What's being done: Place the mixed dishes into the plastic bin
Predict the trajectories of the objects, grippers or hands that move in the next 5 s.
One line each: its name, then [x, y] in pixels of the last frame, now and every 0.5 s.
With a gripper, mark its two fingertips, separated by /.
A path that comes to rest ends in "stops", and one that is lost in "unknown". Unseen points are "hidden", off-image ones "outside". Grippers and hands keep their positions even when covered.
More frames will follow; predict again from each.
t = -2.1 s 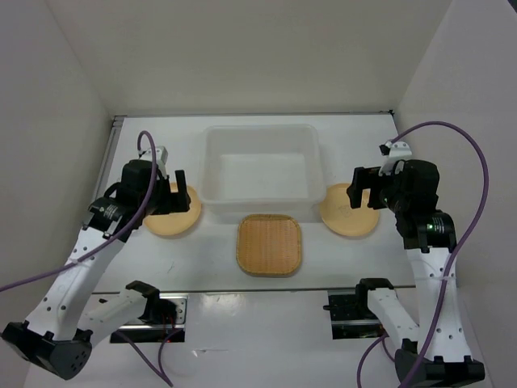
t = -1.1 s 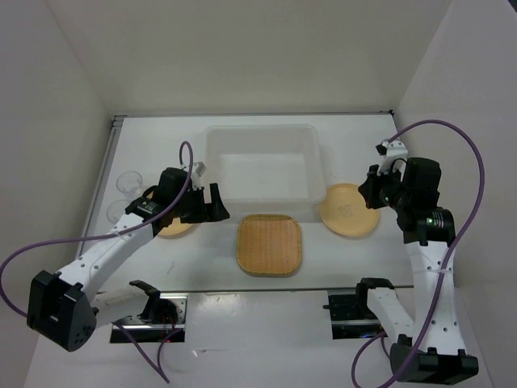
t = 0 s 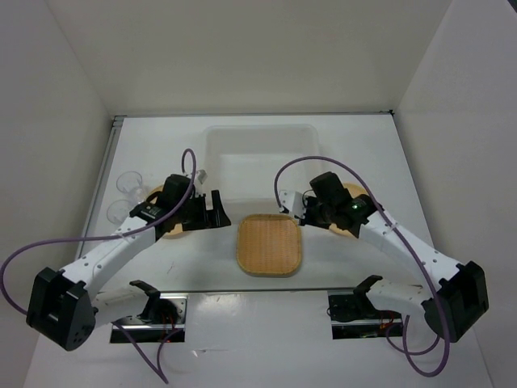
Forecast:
square wicker tray: [269, 245] [269, 245] [271, 243] [261, 248] [258, 250] [258, 249] [258, 247] [258, 246] [264, 244] [269, 244] [270, 248]
robot's left gripper: [207, 226]/[230, 223] [212, 240]/[235, 237] [218, 245]/[239, 241] [234, 246]/[254, 244] [232, 235]/[253, 233] [210, 261]/[228, 252] [208, 268]/[227, 256] [217, 265]/[237, 254] [239, 259]/[249, 255] [243, 255]/[244, 255] [241, 255]/[242, 255]
robot's right gripper: [310, 216]/[310, 216] [302, 226]/[302, 226] [297, 236]/[297, 236] [293, 236]/[293, 236] [285, 230]/[285, 230] [279, 240]/[279, 240] [276, 239]/[276, 239] [274, 237]/[274, 237] [273, 238]/[273, 238] [274, 238]/[274, 238] [293, 234]/[293, 234]

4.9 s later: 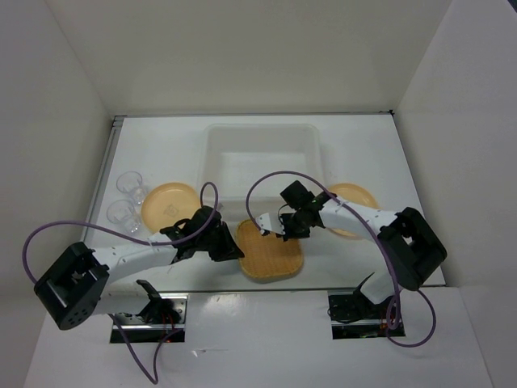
square wicker tray: [270, 248] [270, 247] [274, 244] [275, 243] [275, 242] [273, 212] [270, 174] [271, 159] [280, 159] [288, 160] [290, 166]
translucent plastic bin: [263, 169] [263, 169] [263, 169] [263, 169] [263, 169] [263, 169] [263, 169] [264, 169] [267, 167] [270, 166] [273, 166]
robot's left gripper: [241, 256]/[242, 255] [241, 254]/[242, 254] [235, 256]/[251, 249] [243, 247]/[259, 241] [258, 241]/[259, 241] [253, 240]/[254, 240] [262, 155]/[263, 154] [260, 160]/[261, 159] [273, 158]/[274, 157] [277, 157]/[278, 156] [270, 166]/[286, 160]
robot's right gripper: [291, 235]/[291, 235] [293, 234]/[293, 234] [295, 235]/[295, 235] [295, 235]/[295, 235] [296, 235]/[296, 235] [300, 218]/[301, 212] [321, 206]/[346, 186] [352, 199]/[386, 189] [352, 199]/[385, 190] [350, 200]/[383, 189] [342, 202]/[374, 189]

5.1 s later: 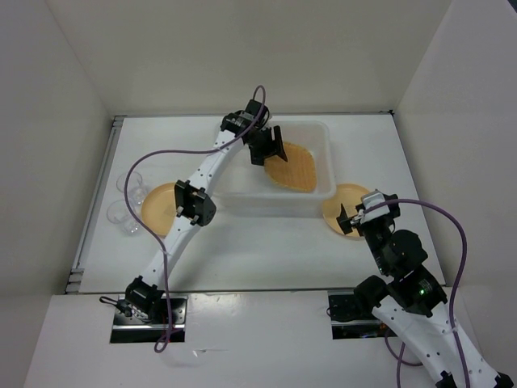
round tan plate: [352, 210] [352, 210] [352, 210] [352, 210] [352, 210] [352, 210] [352, 210] [353, 210] [361, 209] [386, 167] [311, 134]
robot's left gripper: [270, 167]/[287, 161] [260, 168]/[283, 162] [245, 135]/[272, 131] [150, 181]/[182, 177] [155, 205]/[184, 206] [158, 202]/[187, 203] [153, 201]/[183, 201] [146, 201]/[176, 199] [142, 201]/[173, 199] stops
robot's right gripper: [342, 202]/[374, 189] [342, 202]/[374, 190] [342, 199]/[372, 188] [362, 183]/[393, 176] [391, 213]/[420, 213] [378, 219]/[404, 217] [370, 218]/[392, 218] [374, 213]/[374, 213] [389, 212]/[389, 212] [417, 165]/[417, 165] [336, 122]/[336, 122]

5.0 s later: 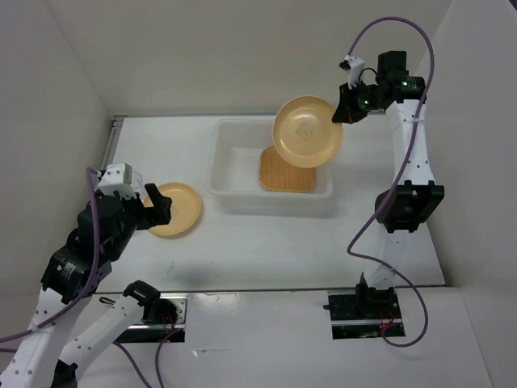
round tan plate: [307, 132] [299, 143] [293, 159] [288, 162] [285, 166] stops
robot's left gripper: [139, 201]/[170, 198] [134, 202]/[165, 197] [132, 203]/[163, 197] [131, 204]/[162, 198] [133, 204]/[164, 198] [168, 204]/[197, 198] [179, 233]/[192, 209] [181, 253]/[181, 225] [179, 238]/[180, 212] [181, 241]/[182, 217] [187, 232]/[187, 228]
robot's right gripper: [334, 119]/[334, 119] [308, 136]/[308, 136] [313, 142]/[313, 142] [305, 144]/[305, 144] [305, 156]/[311, 150] [302, 140]/[316, 128] [336, 202]/[362, 189] [333, 200]/[359, 189] [342, 196]/[371, 184] [349, 201]/[379, 189] [350, 199]/[381, 188]

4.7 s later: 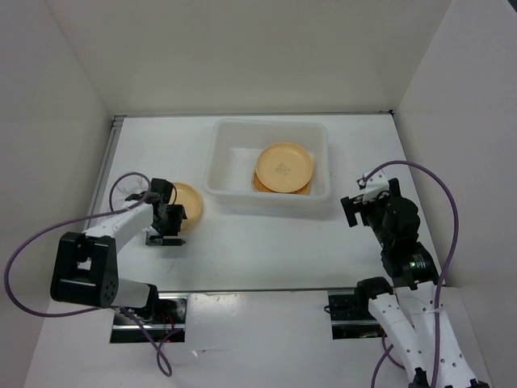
round tan plate: [171, 209] [181, 202] [187, 193] [179, 157] [181, 122] [251, 116] [286, 141] [285, 160] [287, 166] stops
robot's left gripper: [183, 242]/[184, 220] [188, 225]/[188, 225] [186, 216]/[186, 215] [173, 191]/[173, 191] [170, 148]/[170, 148] [235, 133]/[235, 133] [259, 154]/[259, 154] [260, 169]/[260, 169] [256, 172]/[272, 166] [179, 129]/[201, 115] [126, 164]/[149, 151]

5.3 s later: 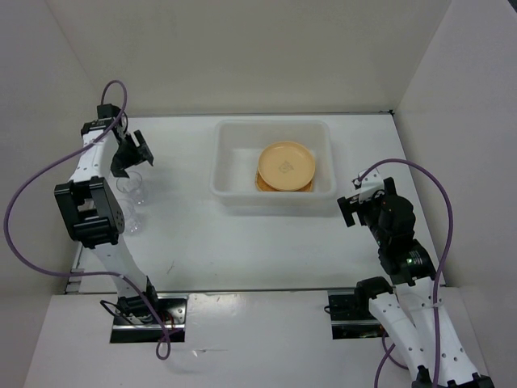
clear plastic cup: [132, 188] [132, 188] [179, 158] [227, 127] [240, 160] [236, 163] stops
robot's left gripper: [129, 175]/[151, 165] [139, 186]/[156, 177] [136, 147]/[136, 147] [231, 106]/[231, 106] [251, 156]/[251, 156] [245, 161]/[245, 161] [227, 142]/[246, 142] [137, 172]/[168, 166] [126, 210]/[153, 199] [127, 215]/[150, 204] [138, 205]/[138, 205]

